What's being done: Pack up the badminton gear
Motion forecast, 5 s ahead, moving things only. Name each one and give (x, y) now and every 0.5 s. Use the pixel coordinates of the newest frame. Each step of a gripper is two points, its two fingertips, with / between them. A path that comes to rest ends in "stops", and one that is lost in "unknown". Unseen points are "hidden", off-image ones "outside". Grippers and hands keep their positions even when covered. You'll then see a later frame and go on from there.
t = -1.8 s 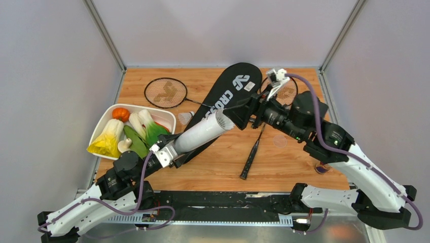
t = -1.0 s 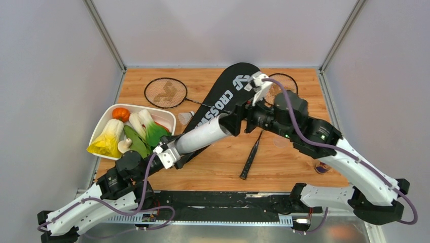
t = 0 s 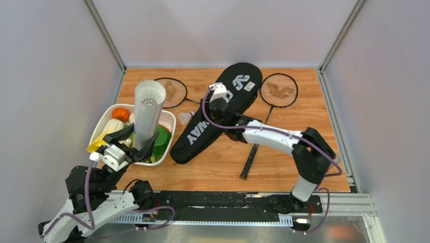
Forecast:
white shuttlecock tube: (147, 117) (134, 121) (135, 121) (135, 121) (145, 121) (170, 128) (185, 138) (186, 142) (189, 143) (191, 143) (192, 143)
white shuttlecock: (150, 97) (132, 101) (134, 101) (136, 100) (150, 101) hidden hidden hidden hidden hidden hidden
white shuttlecock: (186, 117) (185, 117) hidden hidden (202, 95) (227, 92) (241, 115) (234, 133) (230, 135) (227, 134) hidden
robot's left gripper: (143, 119)/(159, 131) (132, 122)/(149, 134) (134, 123)/(150, 135) (134, 123)/(150, 135) (137, 123)/(153, 135) (160, 129)/(173, 142) (171, 134)/(181, 149) (176, 136)/(184, 152) (178, 137)/(185, 153) stops
robot's right gripper: (200, 111)/(210, 109) (184, 115)/(193, 113) (180, 116)/(190, 113) (191, 114)/(191, 114) (197, 106)/(197, 106) (242, 81)/(242, 81) (248, 114)/(248, 114) (240, 131)/(240, 131) (233, 131)/(233, 131) (224, 136)/(228, 129) (213, 139)/(217, 132)

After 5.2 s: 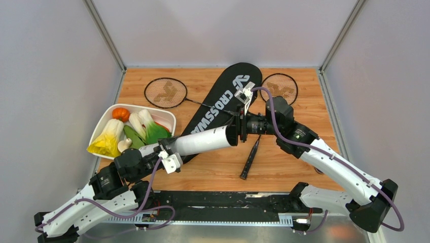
white shuttlecock tube: (192, 143) (193, 138) (199, 131) (195, 130) (193, 130) (193, 130) (198, 131) (206, 138) (210, 142) (210, 143) (206, 146)
clear plastic tube lid: (280, 141) (280, 141) hidden (280, 141) (280, 141) (280, 141) (271, 122) (260, 108) (250, 116) (241, 130) (239, 136)
robot's left gripper: (181, 137)/(188, 153) (181, 134)/(189, 149) (182, 131)/(192, 145) (179, 132)/(190, 146) (179, 132)/(189, 146) (179, 132)/(189, 146) (182, 133)/(192, 146) (189, 137)/(197, 152) (193, 141)/(199, 156) stops
robot's right gripper: (213, 138)/(216, 132) (224, 133)/(233, 125) (251, 120)/(263, 120) (269, 133)/(276, 135) (271, 140)/(274, 141) (272, 139)/(272, 139) (273, 123)/(273, 123) (259, 110)/(259, 110) (250, 124)/(250, 124) (239, 138)/(239, 138) (237, 144)/(237, 143)

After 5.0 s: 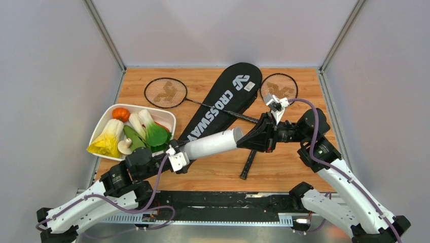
white shuttlecock tube: (206, 146) (204, 145) (205, 144) (206, 145) (207, 137) (207, 128) (212, 130) (217, 130) (229, 118) (279, 98) (298, 127)
clear plastic tube lid: (239, 136) (237, 135) (236, 135) (236, 137) (236, 126) (234, 108) (239, 103) (245, 101) (257, 84) (308, 61) (318, 83)
robot's left gripper: (191, 142)/(197, 158) (190, 142)/(196, 158) (190, 141)/(197, 157) (190, 143)/(196, 158) (191, 140)/(197, 155) (195, 129)/(204, 144) (204, 130)/(212, 146) (208, 131)/(216, 149) (199, 126)/(211, 146) (193, 129)/(205, 150) (190, 130)/(202, 150)
robot's right gripper: (236, 144)/(236, 143) (236, 142)/(235, 138) (236, 133)/(237, 129) (231, 138)/(232, 136) (234, 133)/(237, 126) (262, 134)/(266, 113) (234, 127)/(238, 111) (210, 131)/(213, 119) (218, 112)/(224, 104) (280, 84)/(291, 88) (300, 106)/(311, 113)

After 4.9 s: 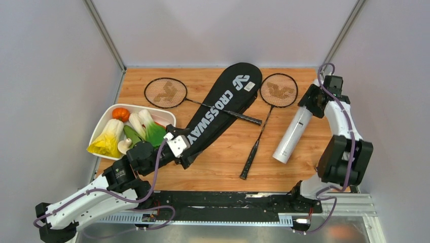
white shuttlecock tube: (298, 126) (303, 130) stops
clear plastic tube lid: (318, 83) hidden (323, 101) stops
black badminton racket: (200, 103) (200, 103) (200, 103) (200, 103) (201, 102) (201, 101) (199, 105) (197, 107) (196, 107) (200, 105) (216, 112)
robot's left gripper: (191, 130)/(203, 150) (185, 127)/(200, 146) (182, 127)/(197, 144) (174, 123)/(192, 136) (170, 118)/(190, 124) (177, 124)/(193, 122) (188, 127)/(199, 122) (200, 129)/(208, 124) (208, 129)/(212, 126) (212, 132)/(212, 132) (217, 143)/(217, 143)
robot's right gripper: (299, 105)/(311, 112) (306, 109)/(320, 118) (279, 93)/(294, 96) (243, 114)/(255, 109) (238, 120)/(248, 115) (236, 125)/(240, 122) (234, 137)/(236, 136) (224, 146)/(227, 145) (218, 151)/(220, 150) (213, 147)/(222, 144) (222, 120)/(230, 118)

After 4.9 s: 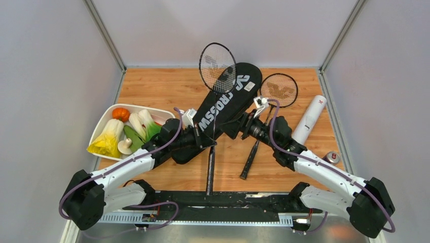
black badminton racket: (216, 113) (218, 108) (220, 110) (221, 107) (237, 114) (250, 133) (254, 147) (253, 149) (253, 152) (253, 156) (253, 161)
robot's left gripper: (216, 143)/(216, 143) (216, 144)/(216, 144) (217, 146)/(217, 146) (218, 147)/(218, 147) (211, 143)/(219, 145) (201, 123)/(213, 128) (198, 132)/(208, 136) (201, 137)/(210, 142) (207, 139)/(207, 139) (210, 138)/(210, 138) (212, 138)/(212, 138)
robot's right gripper: (218, 126)/(228, 123) (220, 110)/(223, 109) (217, 92)/(217, 93) (220, 88)/(220, 88) (236, 91)/(236, 91) (248, 114)/(248, 114) (251, 128)/(252, 128) (251, 128)/(251, 128) (251, 130)/(252, 130) (251, 134)/(251, 134) (251, 138)/(251, 139)

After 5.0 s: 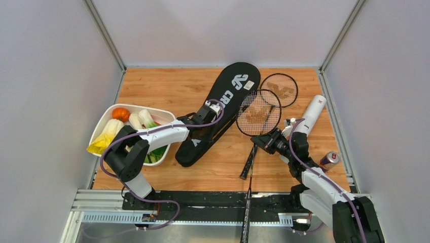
black badminton racket: (253, 161) (253, 161) (253, 161) (253, 161) (251, 164) (247, 166) (238, 158) (229, 151) (223, 153) (221, 150) (219, 144)
black Crossway racket bag: (220, 112) (219, 113) (219, 113) (220, 112) (222, 111) (222, 113) (219, 117) (214, 121) (205, 124) (203, 127) (206, 129)
robot's left gripper: (212, 138)/(212, 138) (210, 141)/(211, 142) (211, 141)/(211, 141) (211, 140)/(211, 140) (213, 132)/(213, 132) (214, 132)/(214, 132) (215, 139)/(215, 139) (216, 144)/(216, 144) (216, 145)/(216, 145) (217, 148)/(217, 148) (217, 154)/(217, 154)
robot's right gripper: (251, 138)/(251, 139) (251, 138)/(251, 138) (251, 138)/(251, 138) (251, 137)/(251, 138) (250, 141)/(250, 141) (243, 143)/(243, 143) (234, 133)/(234, 133) (223, 126)/(223, 126) (215, 137)/(215, 137) (211, 133)/(211, 133) (208, 123)/(208, 123)

